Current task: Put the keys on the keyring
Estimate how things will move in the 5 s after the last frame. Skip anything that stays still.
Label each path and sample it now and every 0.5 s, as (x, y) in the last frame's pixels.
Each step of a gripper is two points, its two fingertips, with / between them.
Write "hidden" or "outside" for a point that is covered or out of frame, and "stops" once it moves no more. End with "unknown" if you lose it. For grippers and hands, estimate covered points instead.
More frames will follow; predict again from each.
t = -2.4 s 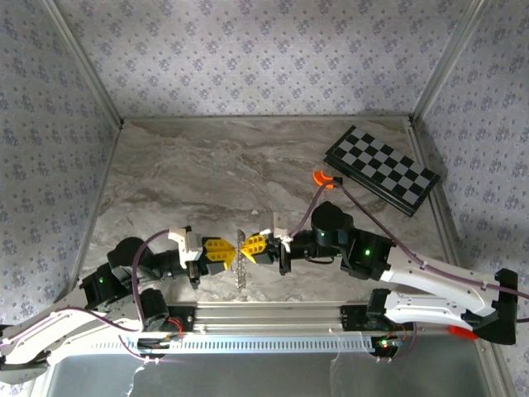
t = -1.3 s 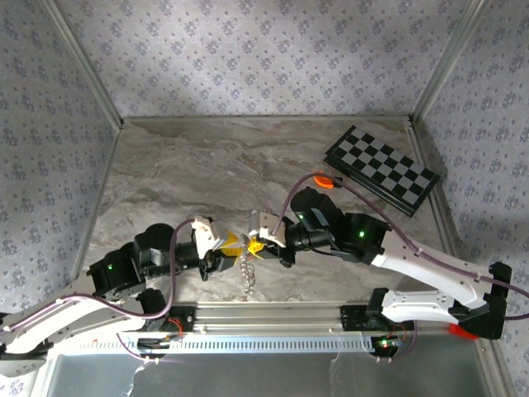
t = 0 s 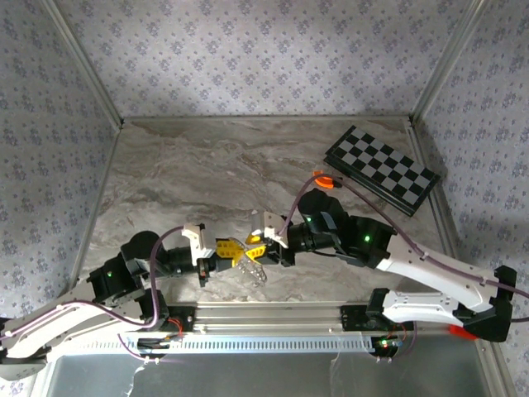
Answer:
robot's left gripper: (244, 250)/(244, 250) (250, 247)/(250, 247) (247, 240)/(249, 249) (253, 241)/(255, 247) (252, 245)/(253, 250) (249, 250)/(249, 250) (241, 247)/(241, 247) (244, 246)/(244, 246) stops
robot's right gripper: (247, 253)/(247, 243) (251, 248)/(251, 248) (251, 244)/(251, 243) (255, 249)/(255, 249) (256, 251)/(256, 251) (253, 252)/(253, 252) (254, 258)/(254, 249) (258, 258)/(258, 240) (254, 252)/(254, 247) (255, 251)/(255, 250) (265, 260)/(265, 245)

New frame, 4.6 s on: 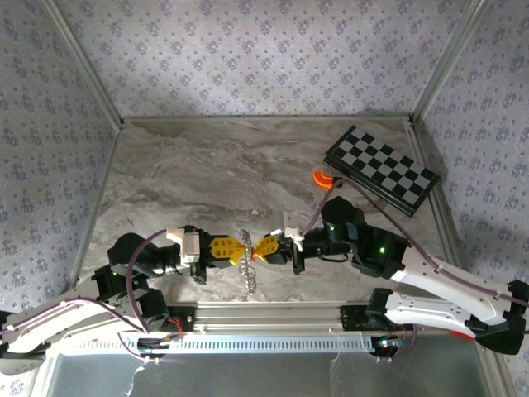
robot's right gripper: (255, 251)/(255, 251) (267, 260)/(267, 243) (261, 265)/(259, 240) (255, 257)/(254, 246) (254, 252)/(254, 252) (255, 253)/(255, 251) (262, 265)/(261, 245) (256, 267)/(255, 247) (252, 258)/(252, 252) (252, 257)/(252, 255) (255, 261)/(255, 253)

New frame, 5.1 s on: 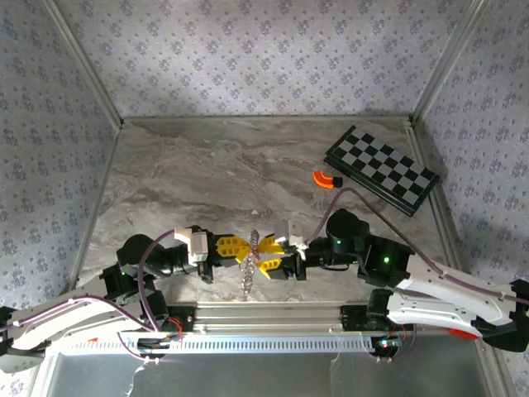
metal keyring disc with many small rings: (250, 264) (255, 265) (259, 267) (263, 266) (263, 262) (260, 260) (256, 258) (256, 258) stops
robot's left gripper: (250, 244)/(250, 244) (257, 249)/(257, 249) (261, 250)/(261, 250) (261, 251)/(261, 251) (258, 240)/(260, 248) (251, 239)/(253, 247) (253, 244)/(254, 247) (252, 247)/(252, 247) (247, 247)/(247, 247) (248, 248)/(249, 248) (251, 247)/(252, 248)
robot's right gripper: (257, 265)/(257, 251) (261, 262)/(261, 244) (264, 264)/(264, 247) (263, 254)/(263, 253) (263, 249)/(263, 249) (259, 247)/(259, 247) (257, 249)/(257, 248) (256, 251)/(256, 247) (252, 251)/(252, 245) (253, 253)/(253, 246) (255, 250)/(255, 249)

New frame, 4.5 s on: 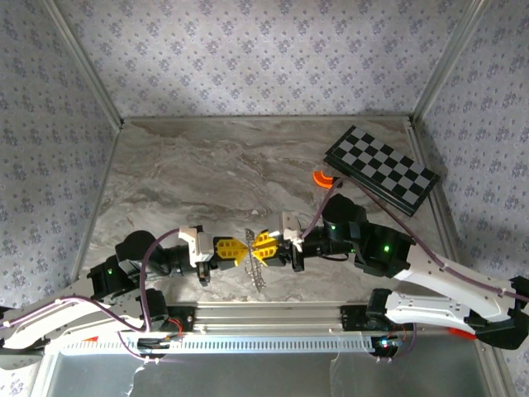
robot's left gripper: (248, 248)/(249, 248) (251, 247)/(252, 248) (255, 247)/(255, 248) (252, 248)/(252, 248) (251, 247)/(251, 247) (254, 247)/(254, 247) (256, 247)/(256, 247) (257, 241)/(258, 250) (251, 231)/(254, 244) (256, 239)/(258, 247) (257, 244)/(257, 245)
robot's right gripper: (253, 253)/(253, 247) (255, 250)/(255, 249) (256, 252)/(256, 251) (254, 252)/(254, 252) (260, 258)/(260, 247) (258, 258)/(258, 243) (258, 252)/(258, 250) (259, 250)/(259, 249) (264, 243)/(264, 242) (262, 247)/(262, 247) (263, 247)/(263, 247)

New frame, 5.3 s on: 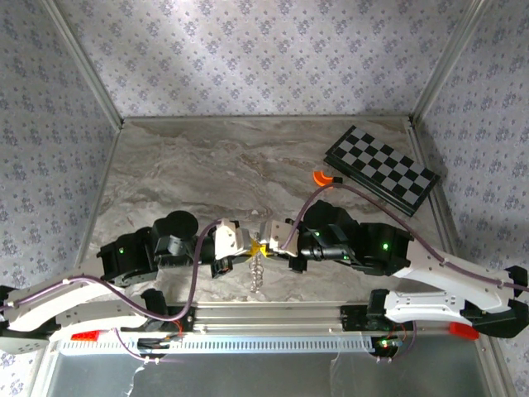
robot's right gripper: (262, 248)/(262, 248) (264, 249)/(264, 247) (261, 249)/(262, 242) (261, 248)/(263, 237) (263, 250)/(264, 235) (264, 252)/(266, 233) (264, 253)/(267, 229) (266, 255)/(269, 227) (267, 253)/(271, 225) (267, 257)/(269, 230) (266, 262)/(267, 235)

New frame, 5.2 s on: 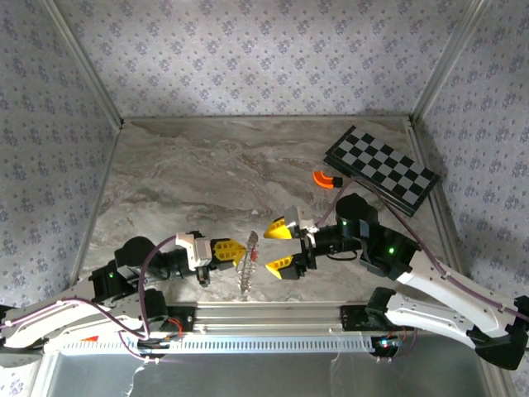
robot's left gripper: (246, 248)/(246, 248) (245, 249)/(245, 249) (245, 250)/(246, 250) (245, 250)/(245, 250) (244, 250)/(244, 251) (244, 248)/(244, 248) (245, 248)/(245, 248) (247, 252)/(247, 252) (248, 254)/(248, 254) (251, 257)/(251, 257) (252, 258)/(252, 258)
robot's right gripper: (267, 265)/(265, 237) (260, 263)/(257, 242) (255, 258)/(254, 249) (254, 254)/(254, 253) (253, 252)/(253, 252) (255, 252)/(255, 251) (260, 263)/(260, 246) (261, 267)/(260, 244) (260, 268)/(258, 247) (259, 265)/(258, 254) (260, 266)/(258, 258)

